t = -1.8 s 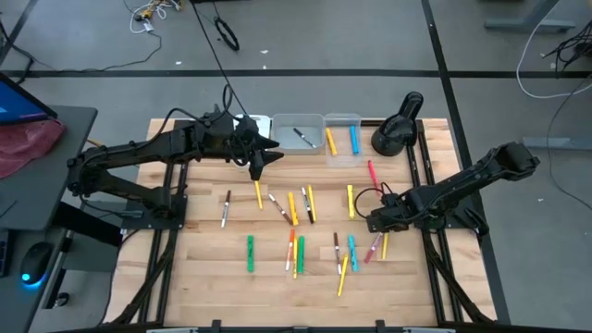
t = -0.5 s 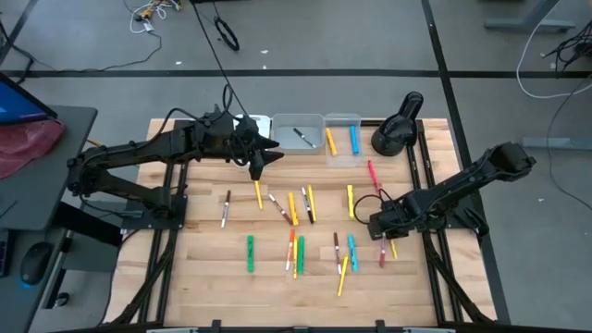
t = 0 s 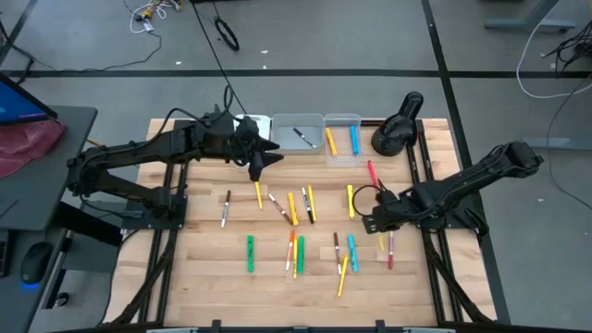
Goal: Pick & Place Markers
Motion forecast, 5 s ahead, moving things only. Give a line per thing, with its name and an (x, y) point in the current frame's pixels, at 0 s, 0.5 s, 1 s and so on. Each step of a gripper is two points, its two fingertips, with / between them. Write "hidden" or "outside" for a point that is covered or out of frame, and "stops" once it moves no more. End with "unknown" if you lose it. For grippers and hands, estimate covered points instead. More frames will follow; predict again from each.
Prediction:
slim yellow highlighter: (379, 235) (327, 155) (314, 137) (308, 137) (290, 141) (272, 144) (259, 147) stops
gray marker with magenta cap: (390, 251) (400, 250) (408, 250) (418, 250) stops
robot's left gripper: (279, 147)/(283, 157) (294, 160)/(295, 169) (309, 150)/(311, 159) (301, 151)/(302, 152) (244, 142)/(245, 142) (245, 152)/(248, 152) (244, 148)/(252, 149) (249, 136)/(257, 140) (261, 142)/(267, 148) stops
robot's right gripper: (375, 228)/(376, 228) (325, 153)/(326, 152) (311, 141)/(311, 140) (313, 147)/(315, 144) (324, 155)/(328, 152) (323, 159)/(326, 156) (326, 171)/(329, 167) (384, 231)/(388, 229) (409, 233)/(409, 233) (427, 251)/(427, 251) (426, 253)/(426, 253)

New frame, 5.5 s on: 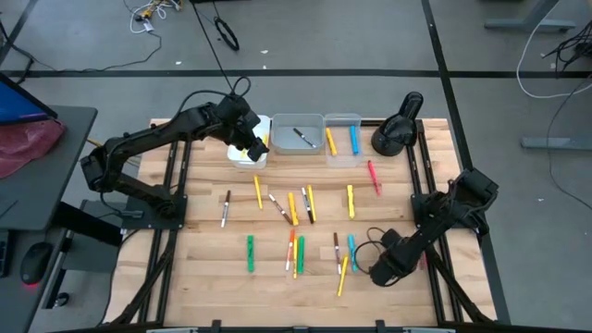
gray marker with magenta cap: (420, 250) (400, 243) (385, 234) (376, 231) hidden (317, 167) (291, 131) (292, 134) (298, 140) stops
robot's left gripper: (263, 145)/(269, 150) (263, 146)/(269, 151) (267, 155)/(272, 160) (269, 159)/(274, 165) (267, 157)/(271, 163) (255, 148)/(259, 154) (243, 146)/(247, 152) (240, 141)/(246, 146) (238, 137)/(245, 140) (236, 139)/(243, 144) (236, 142)/(242, 149)
robot's right gripper: (413, 255)/(413, 255) (398, 262)/(402, 260) (371, 242)/(387, 243) (380, 242)/(384, 242) (382, 239)/(383, 239) (339, 201)/(339, 201) (296, 141)/(297, 140) (301, 142)/(302, 140) (308, 143)/(310, 139) (301, 140)/(306, 135) (298, 182)/(302, 178)

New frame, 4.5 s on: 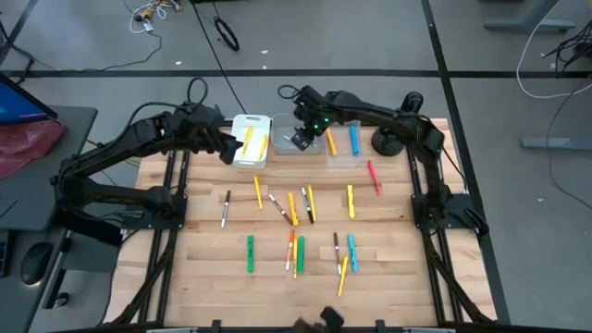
thick yellow highlighter: (351, 201) (351, 201) (351, 201) hidden (334, 185) (328, 154) (332, 141) stops
robot's left gripper: (236, 139)/(242, 144) (236, 142)/(242, 149) (238, 143)/(242, 151) (238, 141)/(244, 148) (237, 136)/(244, 141) (239, 128)/(246, 133) (239, 128)/(246, 133) (240, 126)/(247, 131) (239, 128)/(246, 133) (215, 168)/(224, 171) (218, 207)/(230, 209)
robot's right gripper: (300, 140)/(305, 135) (301, 186)/(305, 182) (343, 214)/(356, 210) (350, 213)/(356, 211) (343, 203)/(345, 202) (328, 152)/(330, 151) (339, 146)/(342, 145) (337, 146)/(343, 145) (327, 143)/(336, 140) (306, 167)/(311, 160) (311, 172)/(316, 165)

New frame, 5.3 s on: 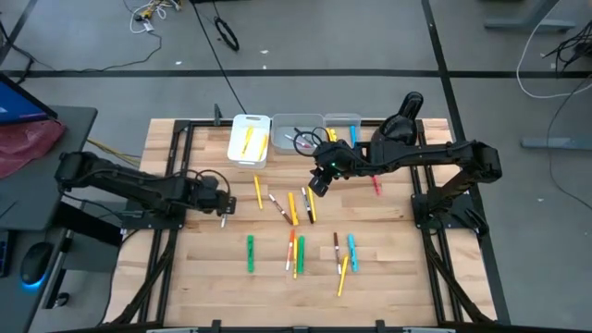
gray marker with black cap: (226, 209) (226, 209) (228, 207) (244, 201) (260, 195) (273, 190) (272, 187) (294, 145) (300, 134) stops
robot's left gripper: (218, 205)/(228, 206) (224, 207)/(229, 208) (225, 210)/(226, 211) (257, 204)/(258, 205) (273, 194)/(273, 195) (274, 191)/(274, 193) (273, 190)/(274, 192) (259, 183)/(266, 193) (261, 184)/(267, 194) (260, 179)/(266, 189) (261, 178)/(267, 188)
robot's right gripper: (311, 172)/(316, 165) (311, 172)/(316, 165) (310, 166)/(314, 159) (302, 174)/(305, 168) (282, 191)/(284, 185) (280, 189)/(281, 186) (280, 186)/(280, 185) (306, 135)/(307, 134) (309, 129)/(310, 129) (306, 139)/(309, 138) (306, 136)/(309, 135)

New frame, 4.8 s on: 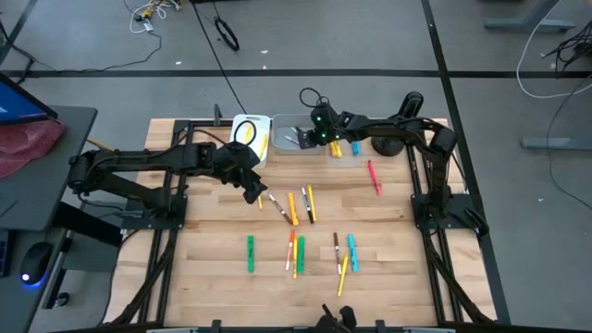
pink highlighter: (374, 178) (374, 178) (374, 178) (374, 178) (369, 184) (361, 191) (354, 199) (352, 200) (352, 200) (331, 191) (309, 162)
robot's left gripper: (261, 178)/(267, 188) (260, 178)/(267, 188) (260, 178)/(267, 187) (260, 178)/(267, 187) (261, 178)/(267, 187) (261, 178)/(267, 187) (261, 178)/(267, 187) (261, 178)/(267, 187) (261, 178)/(268, 187) (275, 171)/(280, 182) (294, 154)/(296, 166)
robot's right gripper: (305, 139)/(308, 139) (319, 155)/(320, 154) (366, 200)/(370, 197) (370, 196)/(380, 194) (379, 193)/(381, 193) (373, 213)/(373, 213) (365, 220)/(365, 219) (354, 207)/(360, 198) (361, 205)/(361, 205) (335, 201)/(335, 201) (317, 161)/(317, 160)

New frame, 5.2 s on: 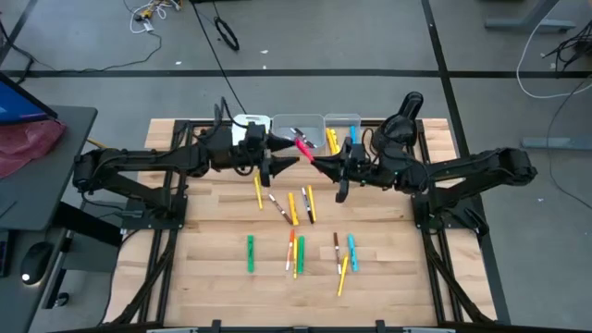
pink highlighter: (306, 153) (306, 152) (306, 151) (305, 148) (304, 148) (263, 124) (250, 136) (247, 145) (254, 148) stops
robot's left gripper: (296, 142)/(299, 157) (296, 140)/(298, 150) (297, 140)/(298, 149) (308, 142)/(309, 152) (308, 145)/(308, 146) (261, 120)/(263, 121) (252, 134)/(254, 135) (251, 138)/(253, 139) (246, 135)/(254, 138) (237, 132)/(244, 137) (239, 147)/(245, 153)
robot's right gripper: (312, 162)/(312, 161) (308, 164)/(308, 163) (309, 160)/(309, 160) (310, 156)/(310, 156) (309, 159)/(310, 156) (307, 166)/(309, 157) (309, 159)/(311, 153) (309, 159)/(311, 154) (309, 161)/(311, 156) (312, 178)/(313, 174) (343, 222)/(350, 215)

